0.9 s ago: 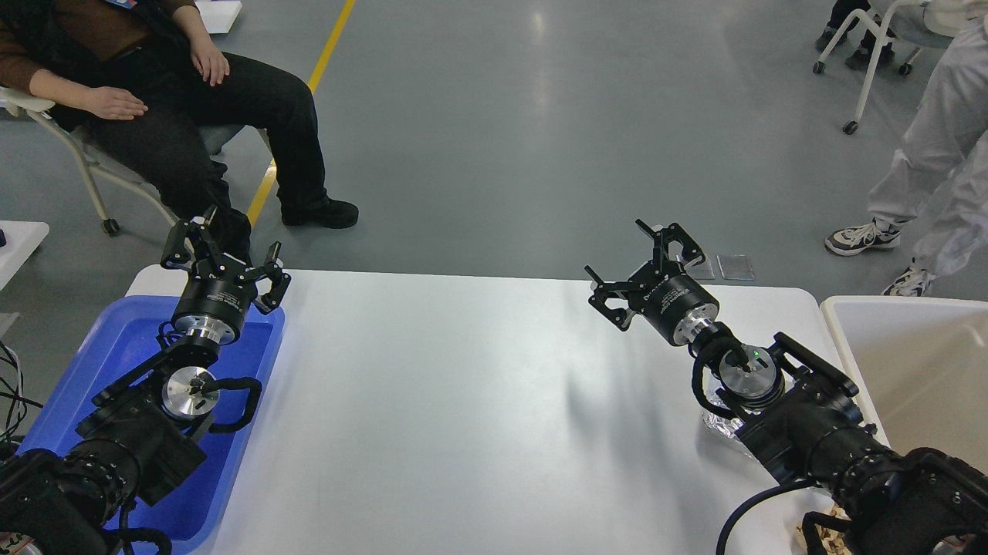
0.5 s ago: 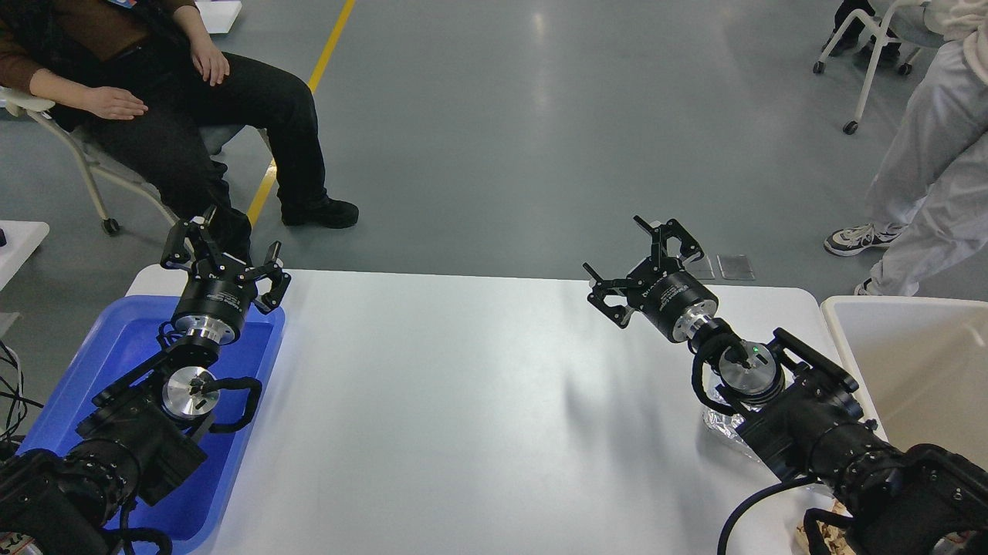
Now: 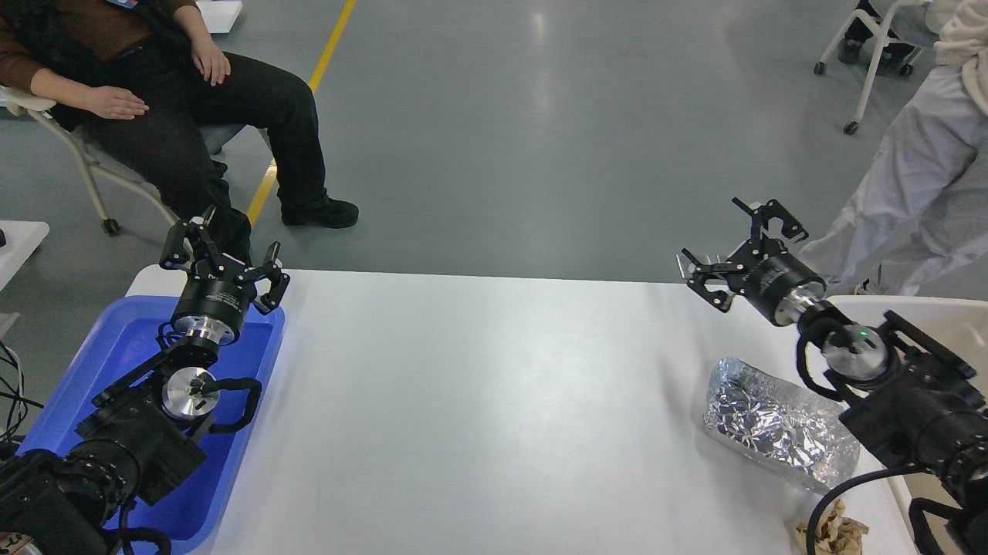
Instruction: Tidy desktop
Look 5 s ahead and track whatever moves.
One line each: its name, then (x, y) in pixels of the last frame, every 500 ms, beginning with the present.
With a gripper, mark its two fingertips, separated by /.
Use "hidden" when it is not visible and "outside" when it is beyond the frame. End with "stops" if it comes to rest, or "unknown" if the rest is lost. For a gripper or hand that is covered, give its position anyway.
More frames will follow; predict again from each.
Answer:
robot's right gripper: (745, 201)/(698, 245) (875, 212)/(831, 265) (828, 263)/(835, 320) (805, 304)/(850, 333) (821, 359)/(877, 375) (825, 391)/(883, 407) (830, 417)/(889, 434) (827, 427)/(884, 446) (813, 425)/(866, 446) (831, 443)/(831, 443) (825, 437)/(825, 437)

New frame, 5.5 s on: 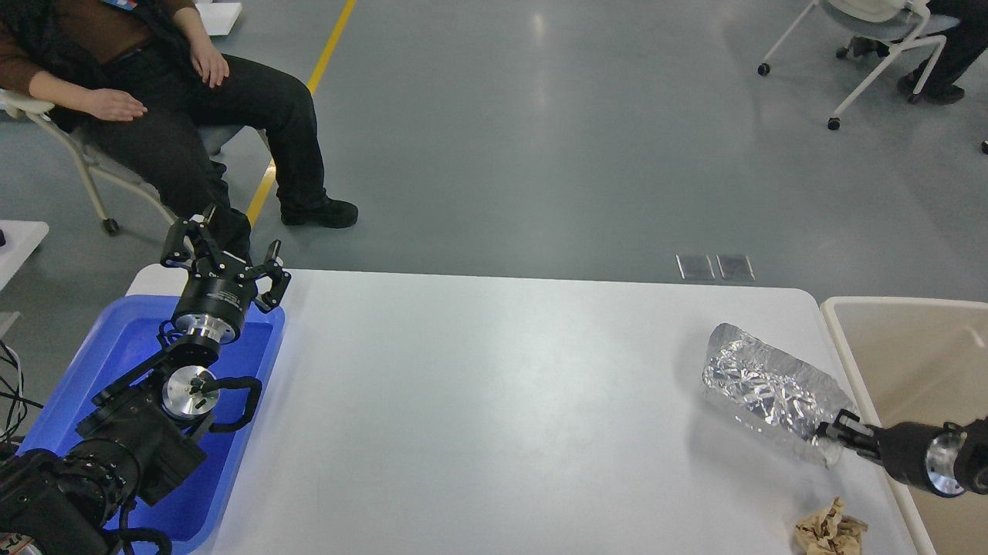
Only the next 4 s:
crumpled aluminum foil tray: (776, 392) (847, 307) (931, 262) (986, 276) (986, 355) (952, 405) hidden hidden hidden
robot's right gripper: (818, 415)/(818, 415) (904, 322)/(904, 322) outside outside outside outside outside (947, 290)/(922, 346) (809, 151)/(754, 196)

